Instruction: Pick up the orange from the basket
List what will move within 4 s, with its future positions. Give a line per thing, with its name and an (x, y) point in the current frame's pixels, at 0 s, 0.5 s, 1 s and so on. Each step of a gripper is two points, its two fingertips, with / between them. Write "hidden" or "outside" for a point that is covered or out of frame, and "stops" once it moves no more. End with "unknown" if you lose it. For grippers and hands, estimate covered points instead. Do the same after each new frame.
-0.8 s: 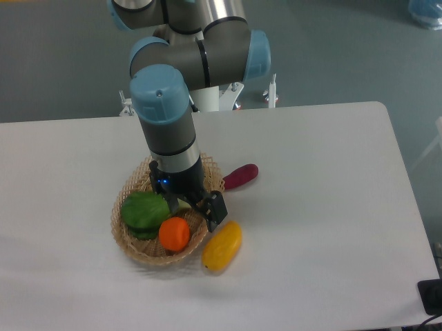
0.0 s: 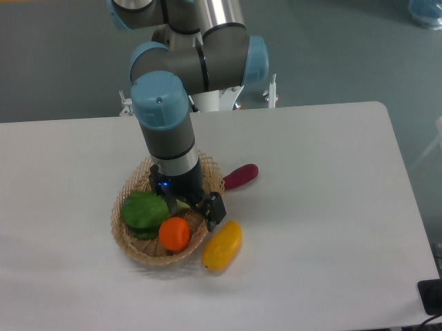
orange: (174, 234) (174, 234) (174, 234) (173, 235) (173, 235) (173, 236) (186, 231) (218, 218) (249, 204)
gripper: (211, 228)/(175, 210) (209, 231)/(173, 217) (196, 232)/(163, 217) (189, 239)/(156, 223) (189, 240)/(157, 223) (183, 238)/(163, 227) (189, 233)/(171, 225) (210, 224)/(190, 215) (259, 205)/(238, 193)

